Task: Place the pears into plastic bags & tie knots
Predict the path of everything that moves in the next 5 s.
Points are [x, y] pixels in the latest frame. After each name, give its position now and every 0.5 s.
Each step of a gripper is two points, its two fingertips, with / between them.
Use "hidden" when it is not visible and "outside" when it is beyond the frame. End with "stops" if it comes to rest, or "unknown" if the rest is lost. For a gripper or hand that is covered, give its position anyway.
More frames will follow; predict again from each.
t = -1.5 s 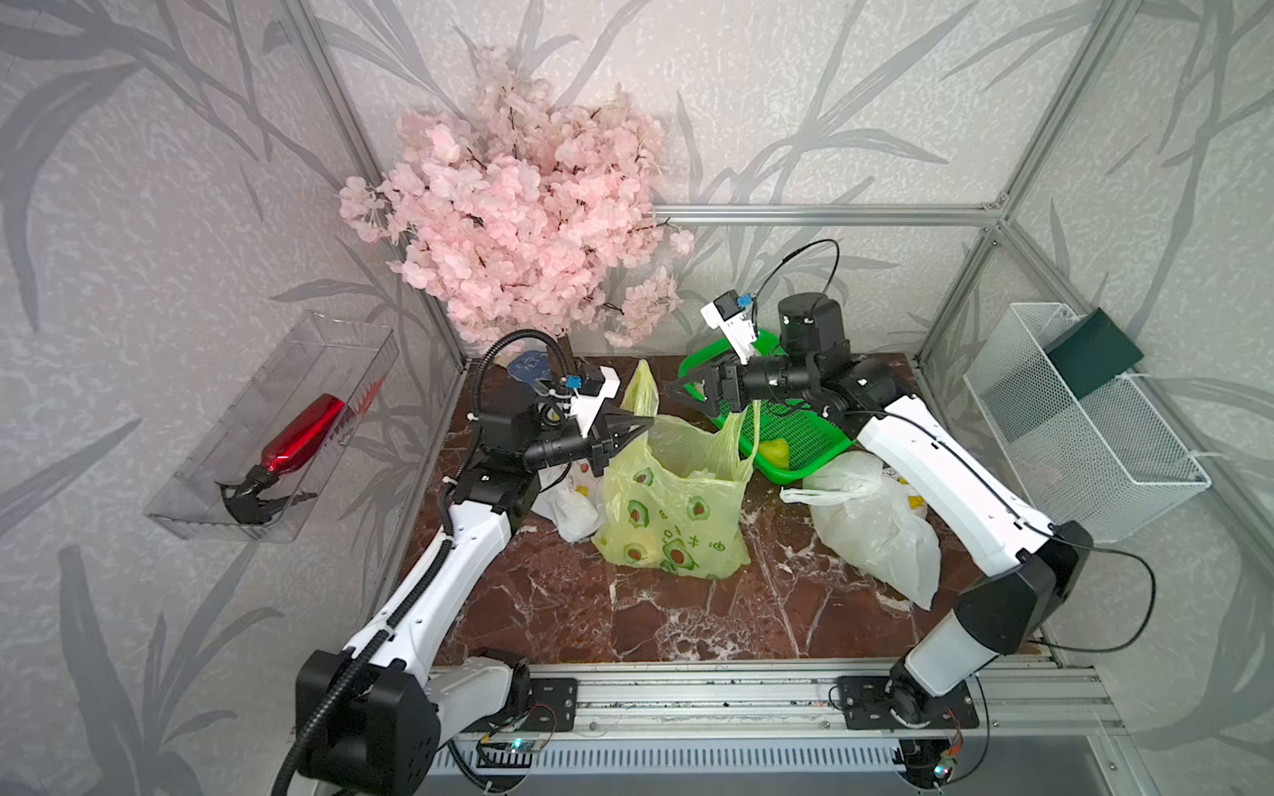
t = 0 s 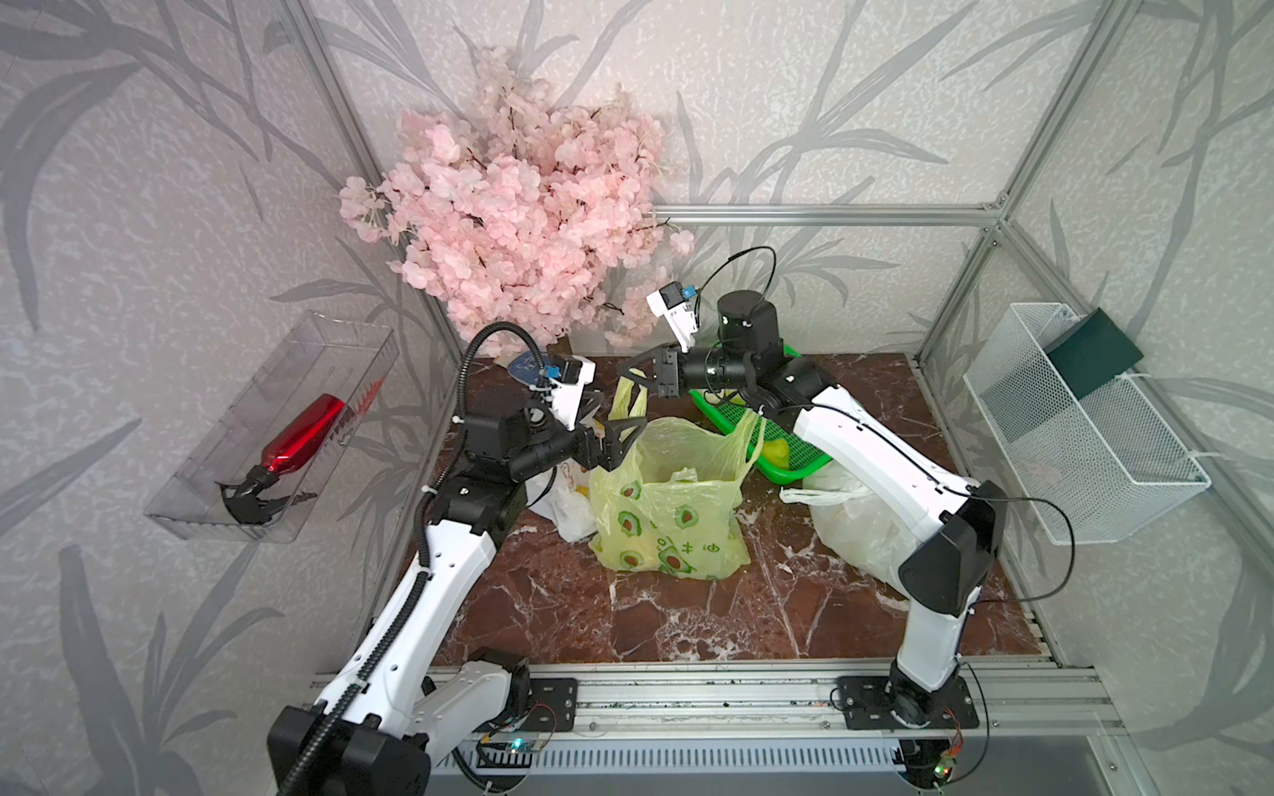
robot's left gripper: [603, 397]/[643, 421] [623, 396]/[645, 415] [633, 399]/[648, 415] [640, 402]/[640, 403] [626, 403]/[627, 404] [626, 406]/[626, 406] [625, 405]/[626, 405] [623, 405]/[624, 405] [607, 399]/[608, 399] [597, 399]/[598, 399] [595, 400]/[596, 400]
robot's right gripper: [619, 368]/[620, 368] [618, 371]/[619, 371] [622, 360]/[622, 360] [640, 348]/[647, 351] [778, 352]/[799, 362] [742, 416]/[764, 422] [718, 413]/[738, 420] [706, 414]/[725, 416] [712, 412]/[731, 411] [706, 410]/[719, 412] [712, 407]/[713, 408]

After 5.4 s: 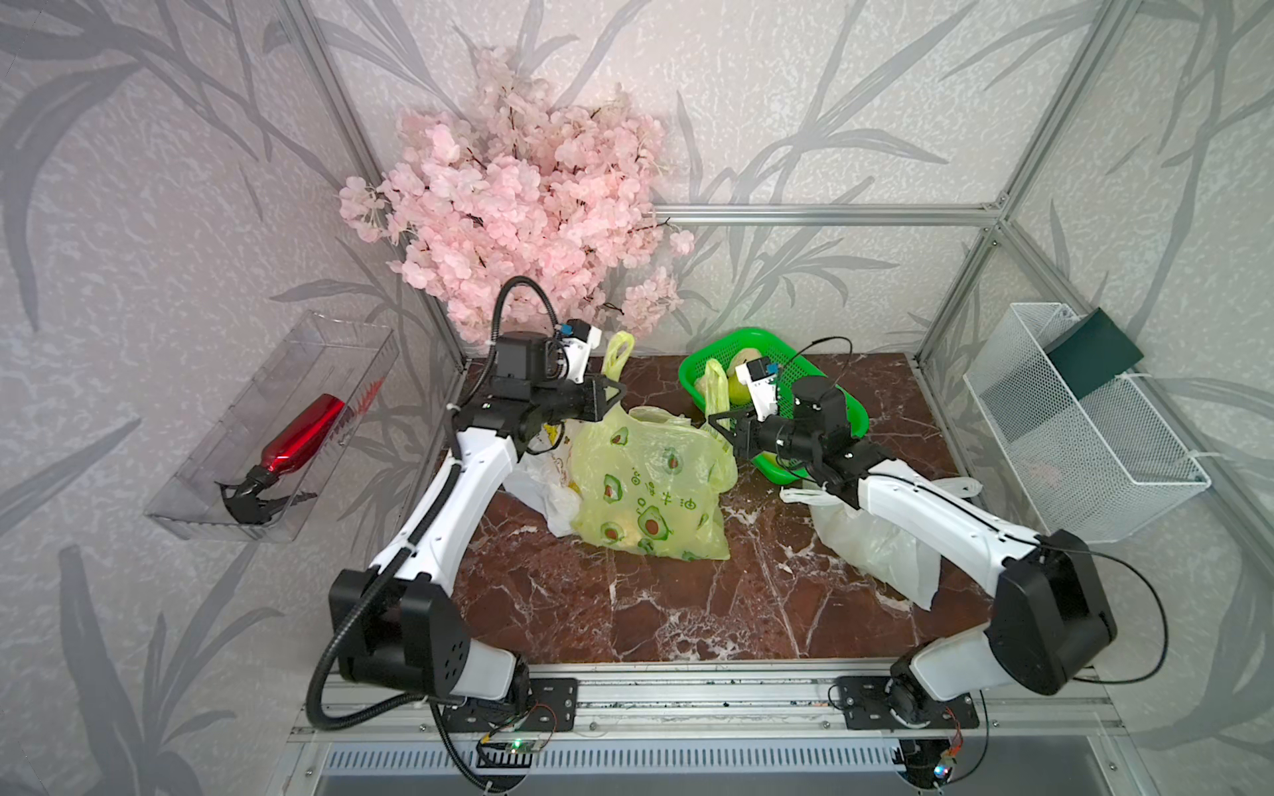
yellow-green avocado-print plastic bag: [653, 478] [679, 501] [677, 497] [677, 499] [677, 499] [677, 499] [678, 497] [679, 497] [679, 501] stops
robot's left gripper: [626, 390]/[627, 390] [677, 430]/[678, 432] [673, 423]/[680, 433] [678, 415]/[682, 421] [678, 419]/[678, 419] [678, 419]/[678, 420] [669, 420]/[670, 420] [676, 414]/[676, 414] [668, 422]/[668, 422] [667, 433]/[667, 433] [660, 432]/[665, 434]
robot's right gripper: [708, 421]/[709, 420] [692, 438]/[694, 436] [687, 438]/[688, 436] [682, 442]/[683, 440] [685, 394]/[703, 385] [662, 382]/[667, 380] [689, 383]/[690, 383] [682, 439]/[683, 439] [664, 445]/[666, 445] [662, 461]/[663, 460] [662, 464]/[663, 463]

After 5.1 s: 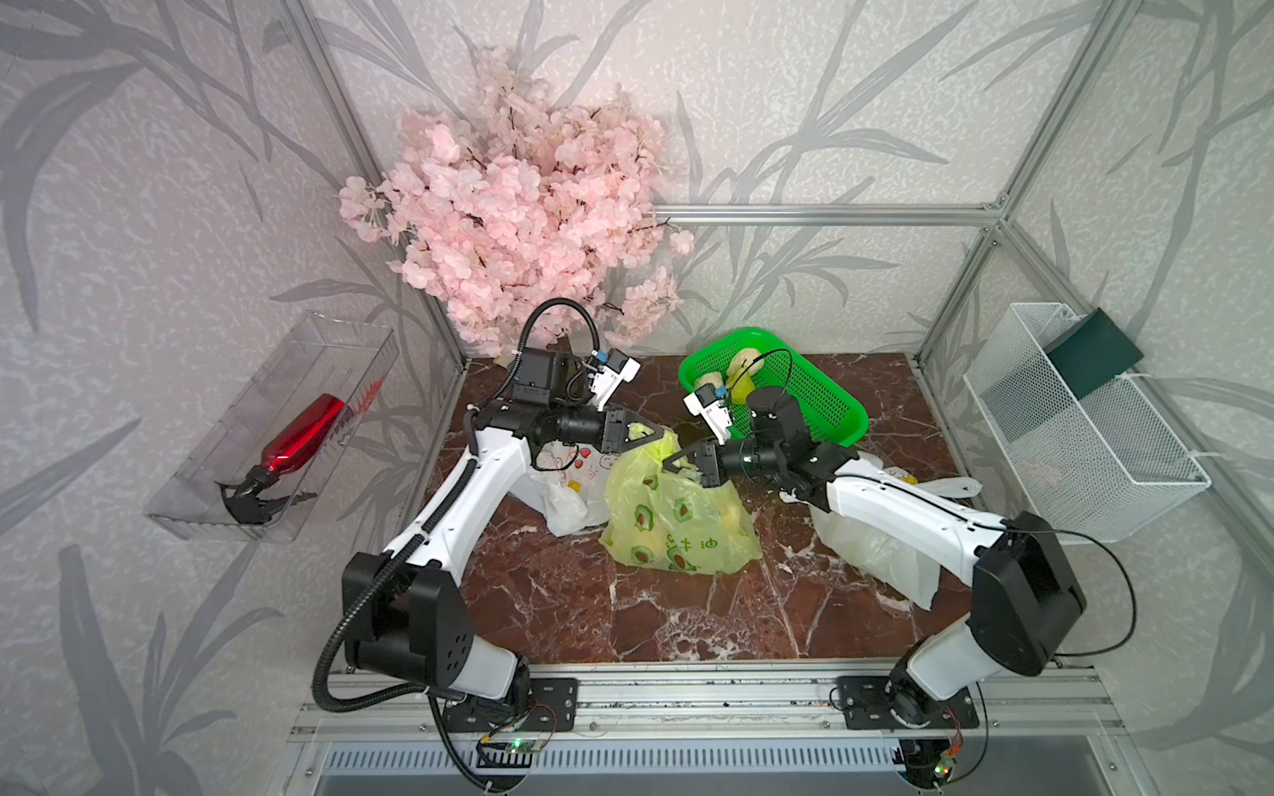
robot's left gripper: [659, 431]/[663, 433] [656, 440]/[665, 445] [661, 438]/[666, 442] [666, 442]/[671, 446] [671, 440]/[671, 440] [673, 441]/[673, 442] [676, 438]/[676, 438] [645, 418]/[655, 438] [657, 440]/[660, 446] [683, 453]/[683, 453] [671, 463]/[682, 478]
robot's right gripper: [663, 466]/[664, 466] [663, 469]/[664, 469] [660, 481]/[660, 481] [658, 482]/[659, 481] [669, 468]/[674, 465] [672, 453]/[687, 435] [661, 471]/[671, 458] [668, 452]/[669, 450] [674, 432]/[674, 431] [665, 418]/[666, 416] [676, 402]/[677, 401]

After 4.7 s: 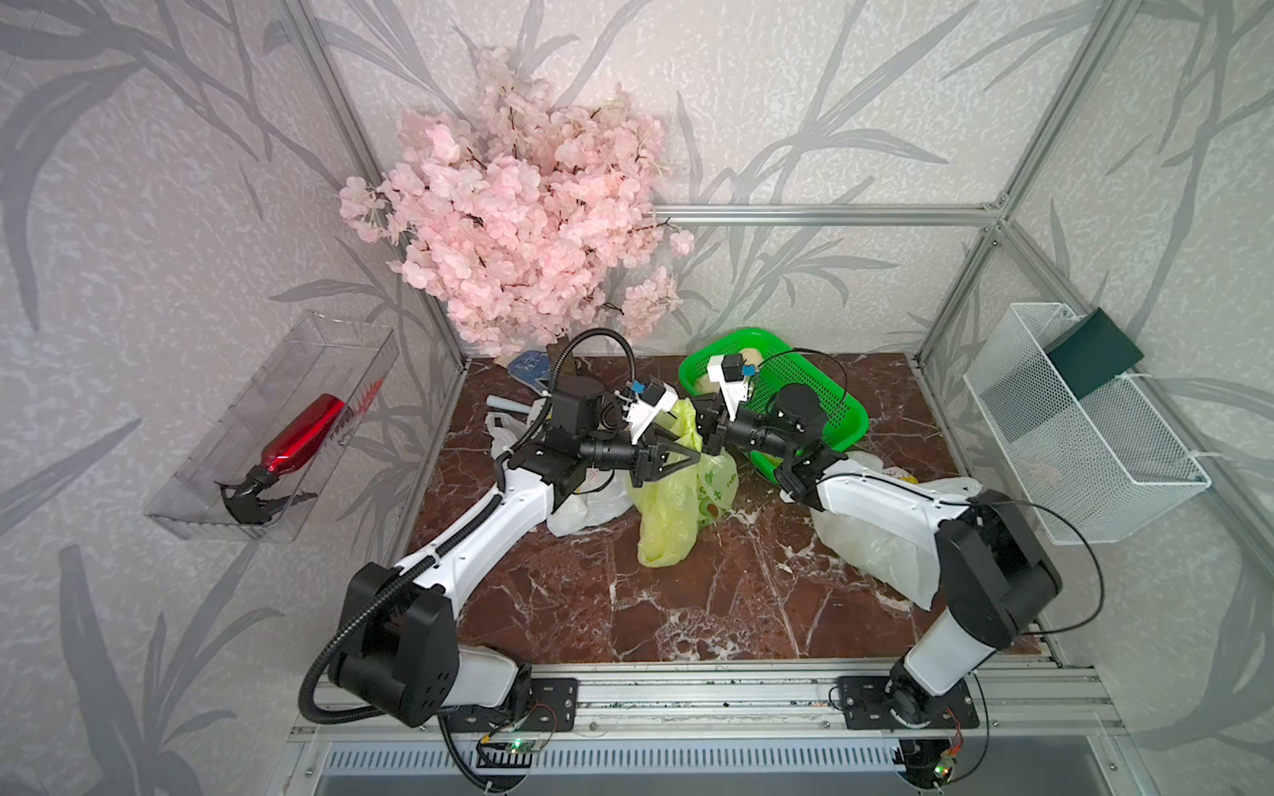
robot's left gripper: [697, 452]/[700, 459] [638, 443]/[644, 449] [654, 419]/[661, 421] [660, 418]/[665, 420] [659, 418]/[667, 419] [665, 414]/[666, 414] [655, 411]/[656, 411] stops
robot's right gripper: [666, 405]/[667, 404] [677, 403]/[678, 402] [670, 411]/[670, 410] [666, 415]/[666, 414] [665, 415]/[666, 414] [666, 414]/[666, 413] [692, 423]/[699, 414] [674, 442]/[692, 425] [668, 444]/[684, 428] [675, 442]/[687, 432] [679, 442]/[691, 434]

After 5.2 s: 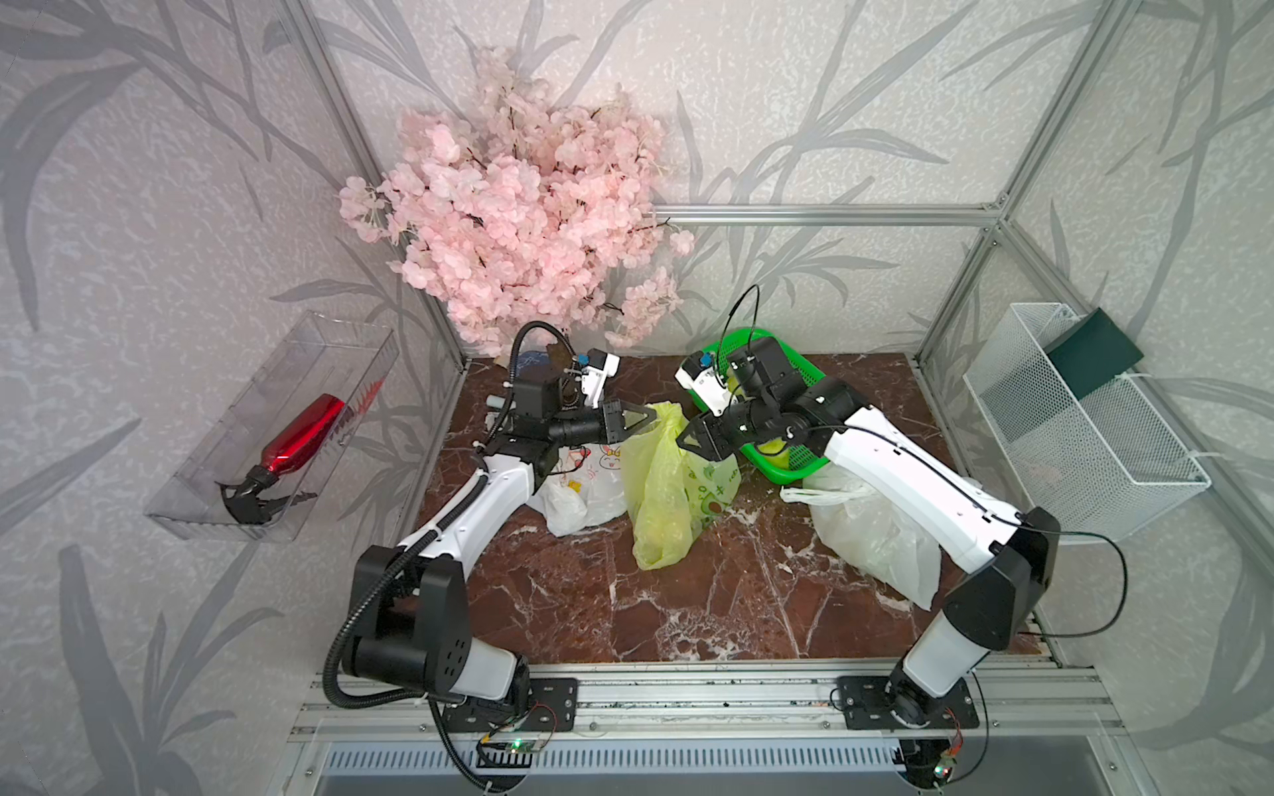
yellow-green avocado-print plastic bag: [675, 482] [675, 482] [681, 482] [686, 492] [689, 502] [691, 506] [708, 510] [786, 525] stops
plain white knotted plastic bag: [880, 525] [880, 525] [875, 524] [874, 523] [874, 523] [876, 525] [889, 529] [904, 525] stops
robot's left gripper: [655, 415]/[655, 415] [655, 416]/[655, 416] [636, 420]/[636, 420] [609, 476]/[610, 475] [604, 482]/[605, 482] [605, 461]/[630, 460] [662, 497]/[685, 496] [766, 514]/[787, 513] [643, 451]/[674, 448] [505, 471]/[552, 454] [502, 468]/[546, 450]
robot's right gripper: [679, 443]/[691, 434] [680, 443]/[684, 440] [717, 420]/[719, 420] [781, 459]/[783, 459] [795, 469]/[797, 469] [812, 495]/[841, 495] [858, 509]/[891, 516] [812, 466]/[848, 470] [737, 453]/[771, 448] [607, 486]/[637, 472] [593, 452]/[626, 436]

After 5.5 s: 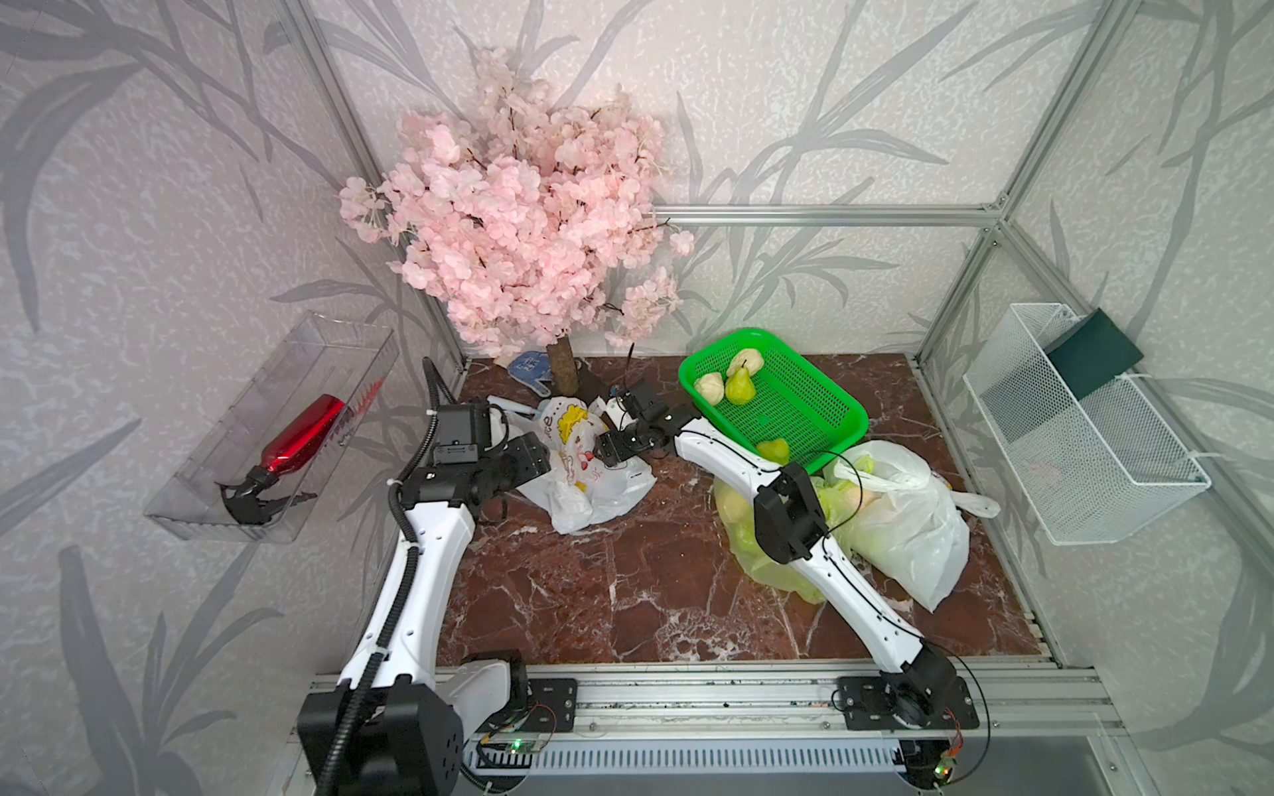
white plastic bag with yellow and red print: [577, 466] [581, 488] [605, 484] [607, 452] [602, 449] [598, 460] [601, 458] [599, 460] [587, 444] [602, 447] [617, 451]
robot's left gripper: [510, 469]/[546, 451] [512, 469]/[545, 449] [493, 474]/[530, 445] [534, 437]/[550, 398] [538, 409]/[565, 371] [529, 451]/[568, 421] [518, 474]/[553, 435] [552, 463]/[563, 437] [545, 409]/[546, 408] [593, 407]/[594, 407] [627, 415]/[628, 416]
robot's right gripper: [592, 454]/[621, 440] [611, 476]/[613, 476] [656, 483]/[657, 481] [668, 464]/[669, 462] [663, 466]/[665, 464] [660, 467]/[661, 465] [662, 464]/[663, 463] [660, 462]/[662, 460] [665, 471]/[691, 446] [746, 402]/[778, 406] [726, 376]/[760, 382]

